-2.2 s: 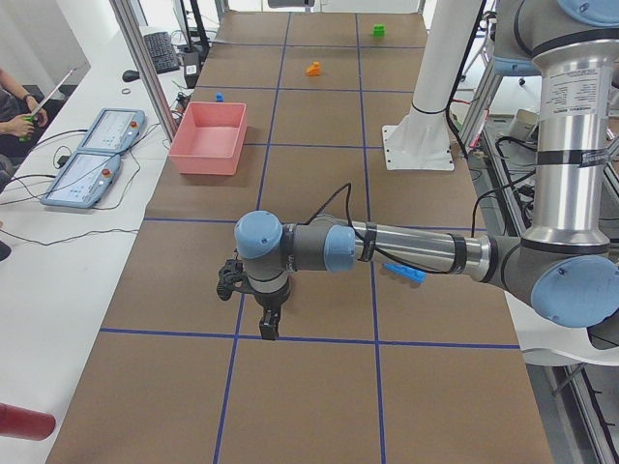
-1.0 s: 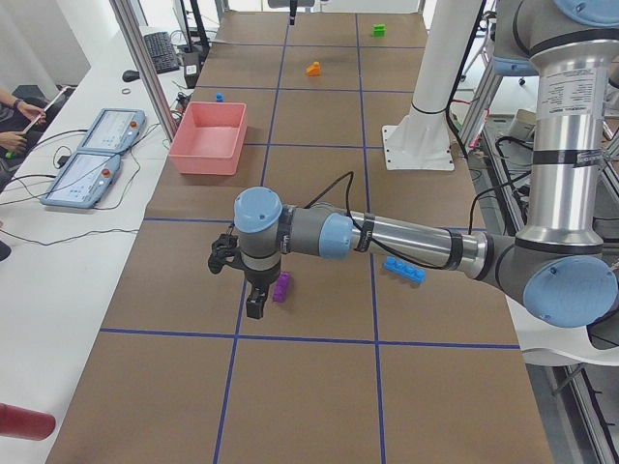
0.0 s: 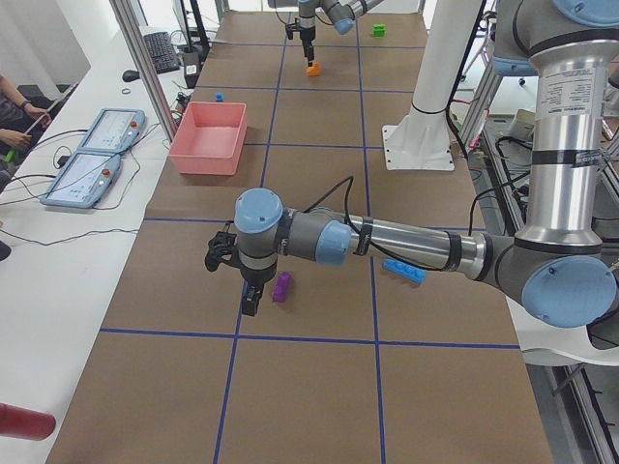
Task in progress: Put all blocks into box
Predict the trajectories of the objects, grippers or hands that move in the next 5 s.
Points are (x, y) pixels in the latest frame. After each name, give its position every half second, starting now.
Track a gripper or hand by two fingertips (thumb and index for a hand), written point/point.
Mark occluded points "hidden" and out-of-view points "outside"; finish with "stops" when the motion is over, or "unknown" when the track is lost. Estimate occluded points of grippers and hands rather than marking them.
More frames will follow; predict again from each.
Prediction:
orange block: (313, 70) (313, 70) (313, 70) (312, 67) (308, 62) (298, 52) (288, 49) (277, 48) (265, 52) (251, 57) (244, 60)
hand on the left: (27, 137)/(28, 146) (35, 131)/(37, 139) (43, 125)/(46, 131) stops
hand on the right: (42, 119)/(47, 123) (47, 117)/(54, 120) (53, 116)/(60, 117) stops
robot's left gripper: (253, 311)/(264, 279) (254, 310)/(265, 278) (254, 309)/(265, 277) (254, 308)/(265, 276) (256, 300)/(268, 269) (262, 288)/(276, 260) (264, 283)/(283, 259) (265, 283)/(280, 258) (265, 275)/(288, 257) (270, 271)/(295, 257) (267, 281)/(293, 270)
robot's right gripper: (310, 67)/(307, 57) (316, 73)/(312, 64) (318, 74)/(314, 66) (317, 74)/(315, 69) (312, 62)/(311, 60) (302, 51)/(302, 49) (289, 48)/(289, 46) (279, 49)/(280, 48) (268, 53)/(270, 52) (252, 59)/(255, 57) (240, 63)/(244, 61)

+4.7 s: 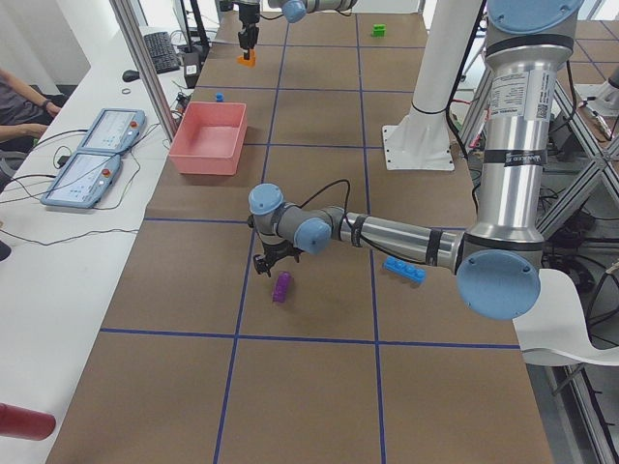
orange block: (247, 59) (242, 61) (238, 63) (235, 65) (236, 65) (236, 65) (235, 64) hidden hidden hidden hidden
purple block: (281, 287) (281, 287) (281, 287) (281, 287) (281, 287) (281, 286) (278, 277) (268, 246) (259, 215) (247, 184) (224, 151)
robot's left gripper: (270, 274)/(295, 262) (266, 283)/(292, 272) (263, 287)/(290, 276) (263, 295)/(289, 284) (265, 298)/(291, 287) (271, 297)/(286, 290) (274, 286)/(284, 281) (274, 252)/(283, 246) (261, 221)/(269, 214) (246, 193)/(254, 186) (229, 150)/(235, 143)
robot's right gripper: (247, 60)/(251, 58) (238, 64)/(242, 62) (236, 65)/(240, 63) (236, 66)/(240, 64) (236, 67)/(241, 65) (236, 67)/(240, 65) (234, 65)/(238, 63) (223, 79)/(227, 76) (227, 105)/(230, 102) (223, 114)/(227, 109) (211, 88)/(219, 78)

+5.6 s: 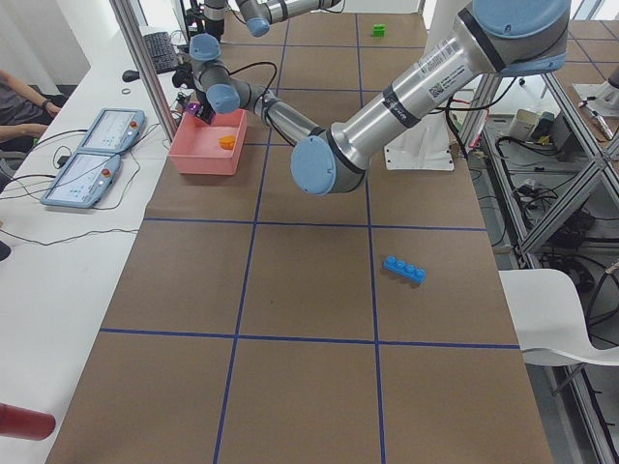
purple block: (194, 108) (195, 122) (196, 136) (196, 150) stops
robot's left gripper: (208, 123)/(213, 116) (212, 128)/(216, 123) (218, 128)/(222, 123) (218, 128)/(227, 116) (218, 125)/(228, 111) (217, 118)/(228, 103) (218, 123)/(228, 105) (233, 163)/(244, 142) (268, 202)/(280, 180) (299, 231)/(311, 208) (335, 254)/(346, 232)
robot's right gripper: (213, 65)/(217, 54) (221, 79)/(223, 68) (224, 92)/(225, 81) (223, 101)/(223, 89) (220, 103)/(221, 91) (219, 101)/(219, 96) (208, 87)/(208, 83) (199, 68)/(200, 64) (208, 96)/(209, 92) (211, 108)/(213, 98) (207, 94)/(213, 84)

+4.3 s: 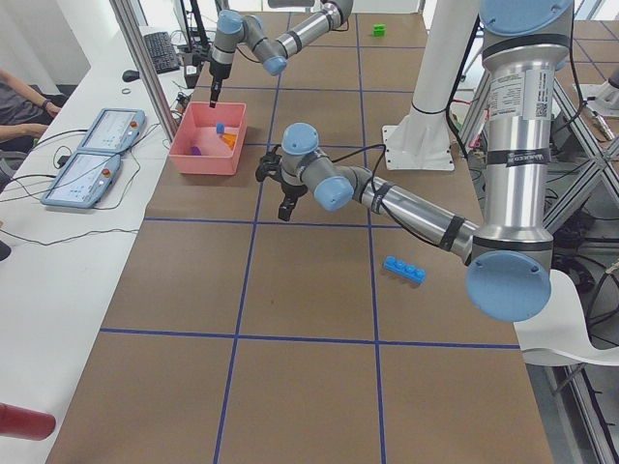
long blue block: (404, 270) (404, 270) (404, 270) (404, 270) (404, 270) (404, 270) (404, 270) (404, 257) (392, 239) (352, 210) (311, 181)
robot's left gripper: (285, 218)/(297, 195) (317, 245)/(329, 223) (355, 261)/(367, 239) (377, 264)/(388, 243) (384, 273)/(395, 253) (390, 275)/(402, 255) (395, 276)/(406, 257) (399, 269)/(403, 262) (395, 240)/(398, 232) (364, 209)/(366, 200) (309, 185)/(312, 176)
robot's right gripper: (212, 106)/(213, 100) (207, 103)/(212, 92) (216, 78)/(222, 68) (242, 56)/(244, 45) (255, 49)/(254, 37) (257, 47)/(256, 36) (257, 47)/(256, 36) (257, 47)/(256, 36) (261, 48)/(260, 36) (271, 46)/(269, 34) (289, 45)/(286, 33)

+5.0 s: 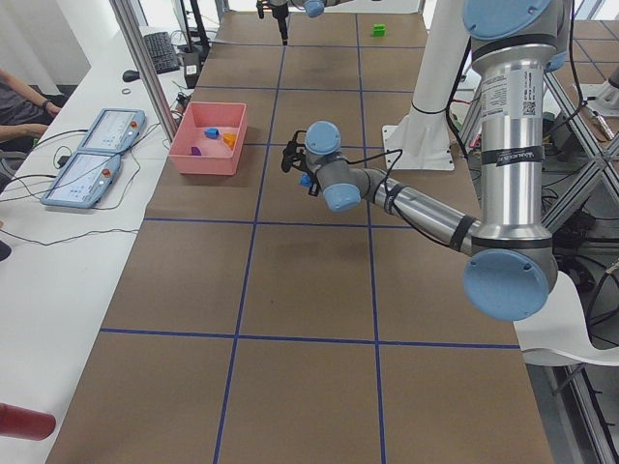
long blue block: (314, 184) (281, 152) (249, 121) (236, 106) (223, 92) stops
robot's left gripper: (313, 188)/(316, 179) (274, 154)/(277, 144) (251, 127)/(253, 117) (240, 110)/(241, 100) (219, 94)/(219, 85) (221, 92)/(222, 83) stops
robot's right gripper: (287, 45)/(285, 34) (307, 36)/(303, 25) (331, 28)/(328, 18) (351, 28)/(348, 19) (367, 28)/(364, 20) (375, 28)/(372, 20) (377, 31)/(374, 24) (376, 34)/(373, 27) (376, 36)/(374, 29) (378, 36)/(377, 33) (381, 34)/(379, 31)

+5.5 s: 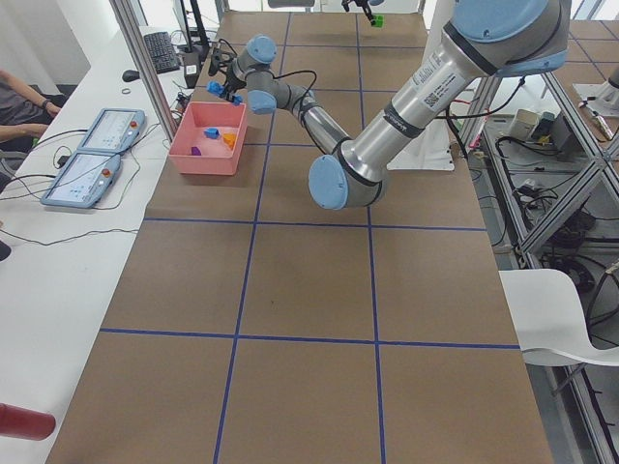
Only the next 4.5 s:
long blue block: (224, 93) (214, 102) (210, 130) (208, 143) stops
green block: (377, 20) (356, 5) hidden hidden (263, 28) (250, 46) (228, 76) (216, 103) (220, 126) (224, 150)
robot's left gripper: (222, 98)/(224, 90) (213, 106)/(214, 99) (204, 116)/(204, 104) (205, 122)/(204, 103) (204, 129)/(203, 110) (198, 161)/(200, 143) (203, 190)/(208, 172) (225, 225)/(233, 205) (250, 252)/(259, 232) (266, 265)/(276, 244)
robot's right gripper: (375, 25)/(374, 22) (355, 8)/(354, 5) outside outside (271, 17)/(270, 14) (237, 51)/(237, 47) (217, 84)/(217, 80) (215, 102)/(215, 97) (212, 99)/(214, 90) (214, 59)/(215, 49)

